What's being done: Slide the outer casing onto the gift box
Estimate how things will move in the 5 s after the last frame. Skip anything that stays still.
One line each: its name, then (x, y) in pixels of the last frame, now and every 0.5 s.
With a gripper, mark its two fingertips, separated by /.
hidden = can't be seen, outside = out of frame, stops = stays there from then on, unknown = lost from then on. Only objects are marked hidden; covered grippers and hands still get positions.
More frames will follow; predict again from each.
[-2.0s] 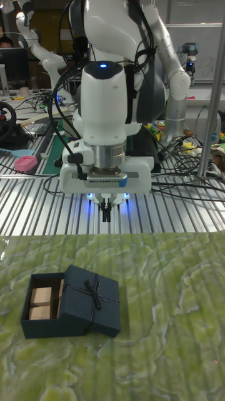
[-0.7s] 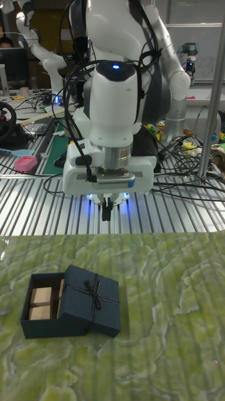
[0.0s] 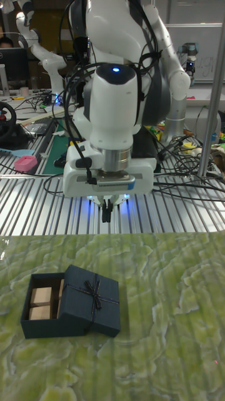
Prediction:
robot gripper: (104, 222)/(108, 222) (104, 224)/(108, 224) (104, 226)/(108, 226) (104, 227)/(108, 227) (104, 227)/(109, 226) (104, 226)/(108, 226) (104, 226)/(108, 226) (107, 239)/(111, 239) (110, 252)/(114, 253) (114, 265)/(118, 265) (121, 276)/(125, 276)

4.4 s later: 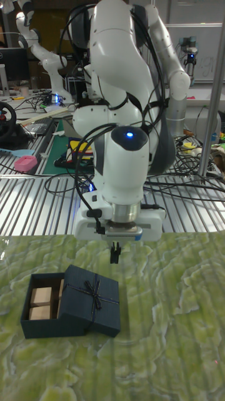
robot gripper: (112, 263)/(116, 263) (119, 273)/(124, 274) (127, 284)/(131, 284) (131, 294)/(135, 295) (130, 303)/(135, 303) (128, 308)/(132, 309) (126, 308)/(130, 309) (124, 307)/(128, 308) (121, 305)/(125, 307) (120, 304)/(124, 305) (118, 302)/(123, 303)

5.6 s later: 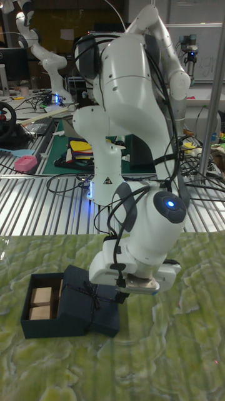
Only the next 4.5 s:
dark blue gift box lid with ribbon bow: (90, 301) (90, 301) (90, 301) (88, 301) (86, 300) (83, 299) (78, 298) (72, 297) (65, 297) (57, 297)
robot gripper: (117, 302)/(121, 303) (119, 305)/(123, 306) (122, 309)/(126, 309) (119, 309)/(123, 310) (116, 310)/(120, 311) (113, 310)/(117, 311) (109, 309)/(113, 310) (103, 307)/(108, 308) (97, 306)/(101, 307) (91, 305)/(95, 306)

